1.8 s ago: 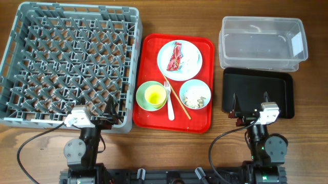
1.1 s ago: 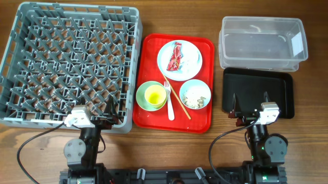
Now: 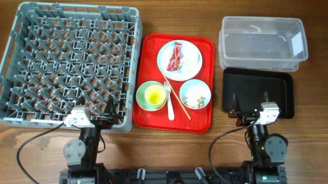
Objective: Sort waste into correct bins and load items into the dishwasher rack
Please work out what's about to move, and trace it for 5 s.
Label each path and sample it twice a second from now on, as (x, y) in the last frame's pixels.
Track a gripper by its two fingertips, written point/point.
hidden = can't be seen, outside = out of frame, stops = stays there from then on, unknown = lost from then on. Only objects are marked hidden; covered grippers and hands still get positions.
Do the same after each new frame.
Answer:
crumpled white napkin: (188, 60) (188, 60) (188, 60) (188, 60) (188, 60) (188, 60) (187, 61) (187, 61) (192, 59) (219, 45) (243, 50)
robot's left gripper: (84, 97)/(110, 96) (84, 97)/(110, 96) (83, 94)/(108, 89) (84, 93)/(109, 85) stops
robot's right gripper: (235, 94)/(264, 93) (236, 93)/(265, 92) (230, 77)/(257, 74) (225, 56)/(251, 54) (212, 49)/(238, 47) (187, 33)/(213, 37) (182, 51)/(200, 58) (184, 56)/(194, 62) (192, 62)/(192, 62) (231, 29)/(232, 29) (212, 14)/(230, 21)

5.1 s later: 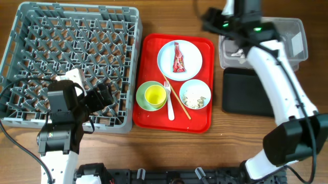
red wrapper: (179, 58) (179, 58) (179, 58) (185, 58) (230, 32) (236, 44) stops
light blue bowl: (195, 94) (195, 94) (195, 94) (195, 94) (195, 94) (195, 94) (195, 94) (195, 94) (196, 94) (200, 89) (213, 82)
rice and food scraps: (195, 98) (195, 98) (195, 98) (195, 98) (195, 98) (195, 98) (195, 98) (195, 98) (195, 98) (200, 94) (214, 88)
robot's right gripper: (198, 19)/(216, 23) (171, 55)/(188, 55) (174, 63)/(188, 64) (184, 65)/(184, 65) (237, 29)/(241, 32) (218, 42)/(235, 48) (182, 84)/(196, 84) (179, 91)/(189, 92) (179, 93)/(184, 94) (183, 91)/(184, 91) (207, 71)/(208, 72)

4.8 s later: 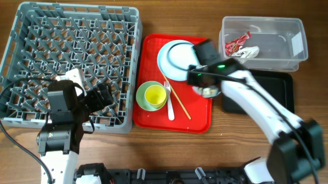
light blue bowl: (207, 82) (225, 82) (240, 82) (249, 80) (257, 77) (249, 77) (236, 71) (217, 60) (193, 52) (180, 64) (181, 65)
rice and food scraps: (208, 87) (228, 88) (244, 90) (250, 94) (254, 94) stops
robot's right gripper: (194, 78)/(194, 78) (226, 72)/(226, 72) (236, 75)/(236, 75) (257, 69)/(257, 69) (267, 66)/(267, 66) (259, 66)/(259, 66) (240, 65)/(240, 65) (205, 51)/(205, 51) (174, 59)/(174, 59) (167, 69)/(171, 68) (164, 72)/(172, 70)

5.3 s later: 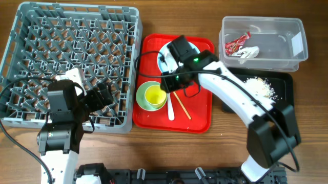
yellow cup: (155, 96) (156, 90) (157, 80) (157, 67) (155, 61) (147, 67) (146, 68) (146, 67) (146, 67) (144, 66) (130, 67)
robot's left gripper: (84, 93)/(109, 85) (85, 94)/(110, 86) (96, 84)/(118, 78) (126, 60)/(139, 71) (134, 60)/(141, 80) (146, 63)/(151, 86) (146, 64)/(150, 83) (146, 62)/(150, 83) (146, 62)/(150, 80) (146, 64)/(149, 76) (124, 66)/(132, 68)
robot's right gripper: (162, 88)/(169, 87) (163, 95)/(164, 95) (173, 63)/(173, 63) (170, 56)/(170, 56) (165, 60)/(165, 60) (155, 67)/(155, 68) (155, 68)/(155, 68) (155, 68)/(155, 68) (155, 68)/(155, 68) (155, 67)/(155, 68) (174, 63)/(180, 66)

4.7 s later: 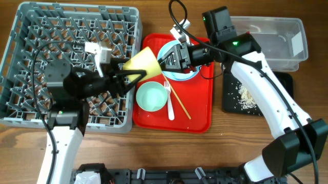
yellow cup: (142, 64) (118, 69) (89, 76) (88, 88) hidden hidden (88, 94) stops
green bowl: (151, 96) (151, 96) (151, 96) (151, 96) (151, 96) (151, 96) (151, 96) (151, 96) (152, 91) (132, 66) (111, 48)
robot's left gripper: (141, 63)/(146, 72) (111, 74)/(121, 73) (80, 84)/(94, 79) (80, 95)/(93, 90) (75, 100)/(100, 91) (88, 68)/(112, 59) (145, 79)/(168, 82) (163, 99)/(171, 102) (168, 95)/(168, 95) (148, 59)/(148, 59) (112, 45)/(112, 45)
robot's right gripper: (156, 65)/(159, 68) (188, 66)/(196, 69) (213, 68)/(221, 70) (213, 69)/(222, 71) (212, 70)/(222, 72) (220, 66)/(244, 73) (227, 64)/(251, 73) stops

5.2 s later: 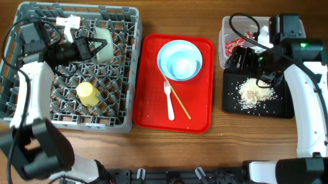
light blue bowl: (181, 65) (181, 65) (181, 65) (181, 65) (181, 65) (181, 65) (179, 65) (166, 57) (142, 39) (123, 24) (119, 27)
green bowl: (104, 45) (94, 47) (87, 56) (88, 62) (85, 63) stops
robot's left gripper: (106, 42)/(106, 42) (93, 46)/(93, 46) (71, 56)/(78, 49) (68, 46)/(83, 40) (148, 32)/(172, 42) (177, 56)/(196, 68) (176, 69)/(184, 74) (180, 66)/(180, 66) (159, 32)/(159, 32) (128, 23)/(128, 23) (122, 25)/(122, 25)
robot's right gripper: (227, 64)/(251, 74) (227, 66)/(251, 75) (227, 66)/(251, 75) (230, 66)/(256, 75) (252, 68)/(278, 82) (256, 69)/(282, 84) stops

